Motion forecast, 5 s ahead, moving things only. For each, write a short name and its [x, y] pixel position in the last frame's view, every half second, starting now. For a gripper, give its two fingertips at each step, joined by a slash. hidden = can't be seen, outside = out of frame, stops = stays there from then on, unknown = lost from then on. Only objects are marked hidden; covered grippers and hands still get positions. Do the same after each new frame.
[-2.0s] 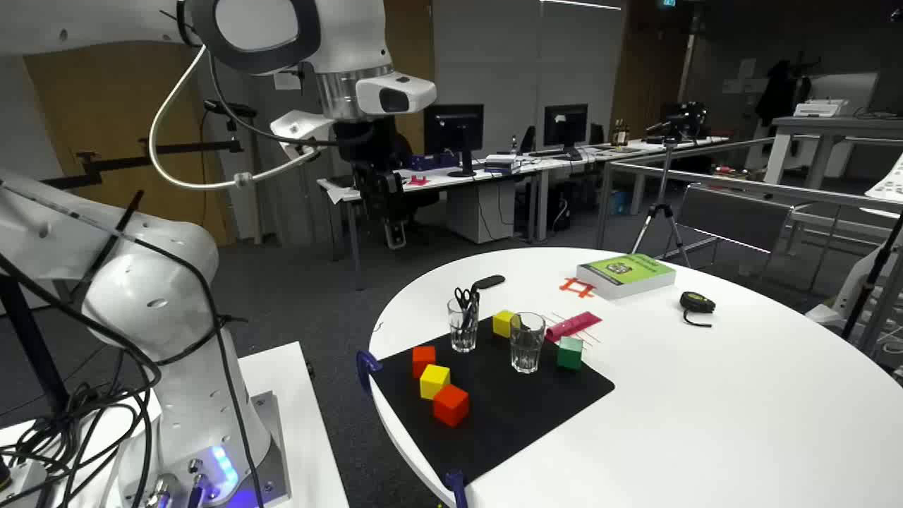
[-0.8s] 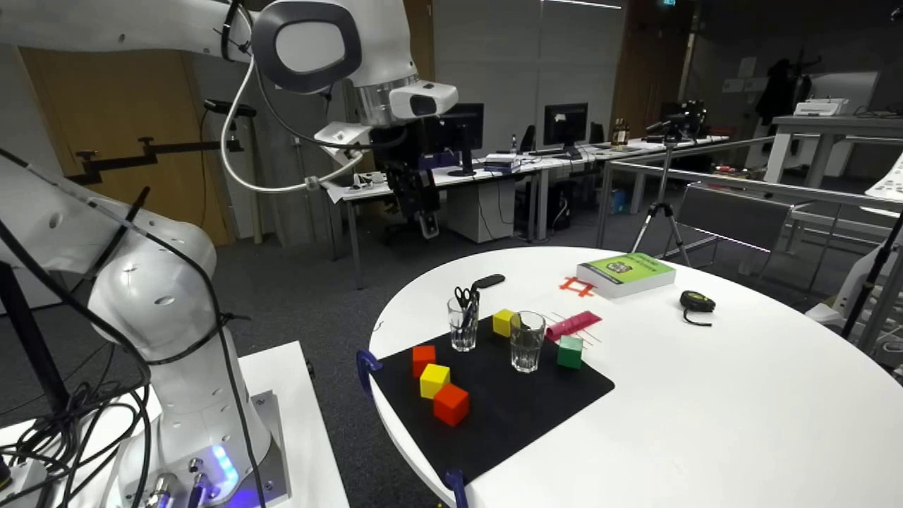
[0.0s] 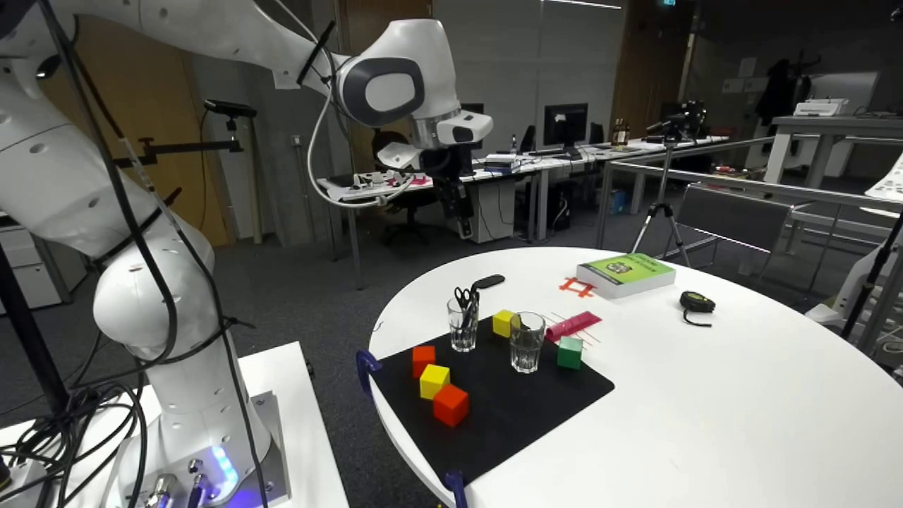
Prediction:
gripper: [469, 236]/[452, 219] [469, 249]/[458, 232] [461, 269]/[450, 251] [461, 269]/[450, 252] [458, 276]/[450, 258] [460, 285]/[454, 266] [463, 286]/[458, 268] [464, 293]/[458, 277] [466, 297]/[461, 283] stops

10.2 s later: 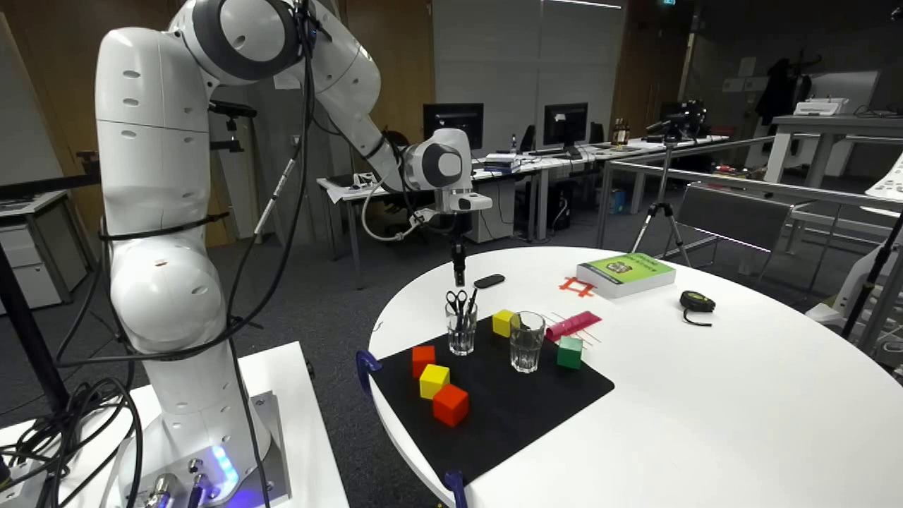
black-handled scissors: [459, 312] [459, 312] [459, 313] [459, 314] [460, 307] [460, 292] [459, 269] [463, 254] [478, 255] [493, 255] [506, 264]
gripper: [462, 286]/[460, 279] [458, 294]/[456, 286] [458, 300]/[457, 296] [458, 299]/[458, 299] [459, 297]/[459, 296] [461, 274]/[461, 273] [457, 243]/[457, 242] [460, 227]/[460, 226] [475, 229]/[475, 227] [493, 234]/[493, 233] [506, 243]/[506, 241]

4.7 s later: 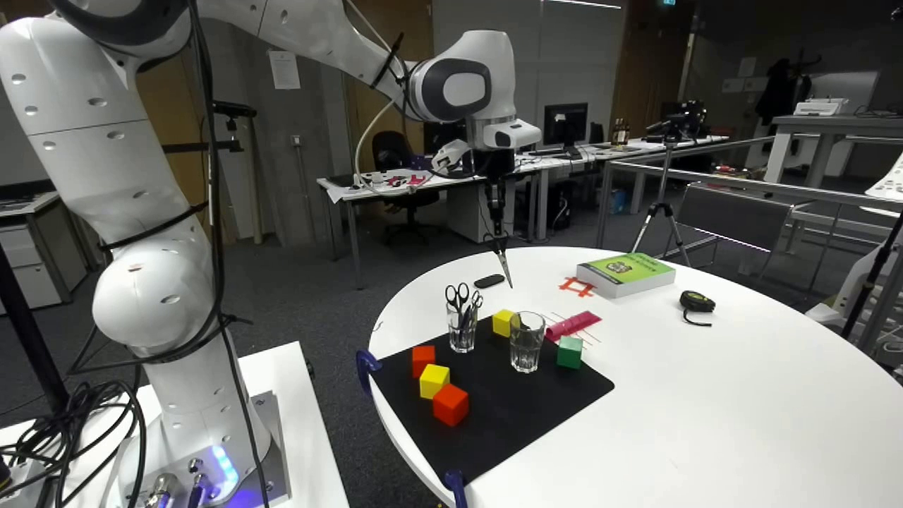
black-handled scissors: [502, 258] [510, 268] [512, 271] [511, 275] [514, 280] [520, 285] [527, 290] [528, 295] [527, 300] [526, 307] [525, 313]
gripper: [501, 237]/[501, 235] [511, 248]/[511, 247] [514, 254]/[514, 252] [513, 257]/[513, 255] [514, 263]/[514, 262] [521, 268]/[521, 266] [530, 272]/[530, 270] [532, 278]/[531, 276] [530, 282]/[529, 280] [529, 288]/[529, 286] [529, 295]/[529, 294]

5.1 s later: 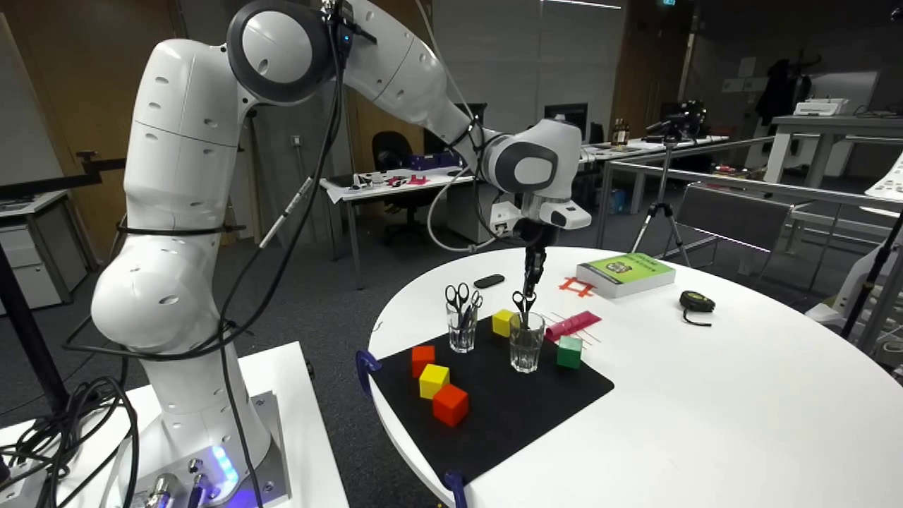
black-handled scissors: [525, 315] [523, 322] [522, 330] stops
gripper: [529, 297]/[529, 295] [527, 304]/[527, 302] [526, 311]/[525, 309] [528, 315]/[526, 304] [533, 302]/[529, 284] [522, 276]/[520, 260] [504, 274]/[502, 259] [500, 276]/[499, 261] [500, 278]/[499, 263] [489, 276]/[487, 262] [479, 279]/[475, 266]

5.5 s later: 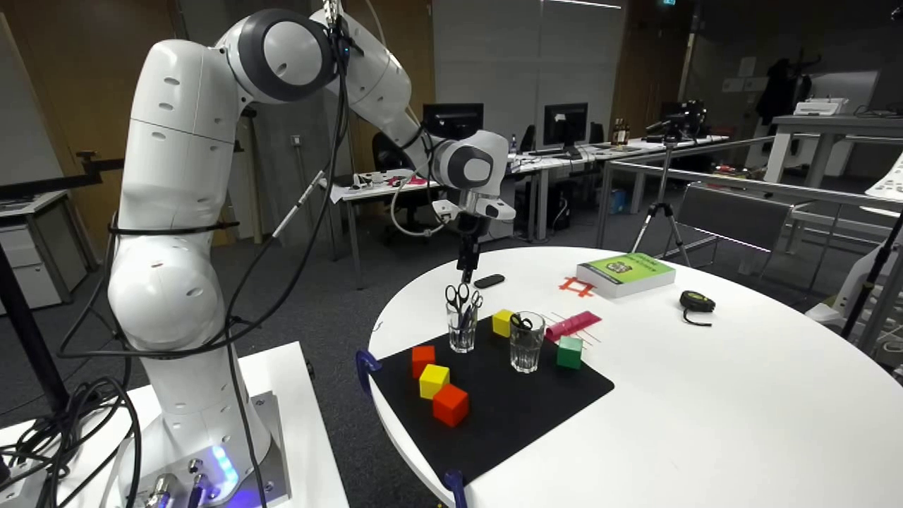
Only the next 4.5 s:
black-handled scissors: [460, 309] [460, 309] [460, 309] [460, 309] [460, 309] [460, 309] [460, 308] [461, 307] [463, 296] [464, 285]
gripper: [467, 283]/[462, 270] [466, 286]/[459, 275] [466, 296]/[459, 285] [466, 301]/[459, 290] [467, 299]/[460, 289] [464, 300]/[460, 292] [461, 298]/[461, 297] [462, 297]/[461, 296] [464, 286]/[463, 284] [467, 269]/[466, 268]

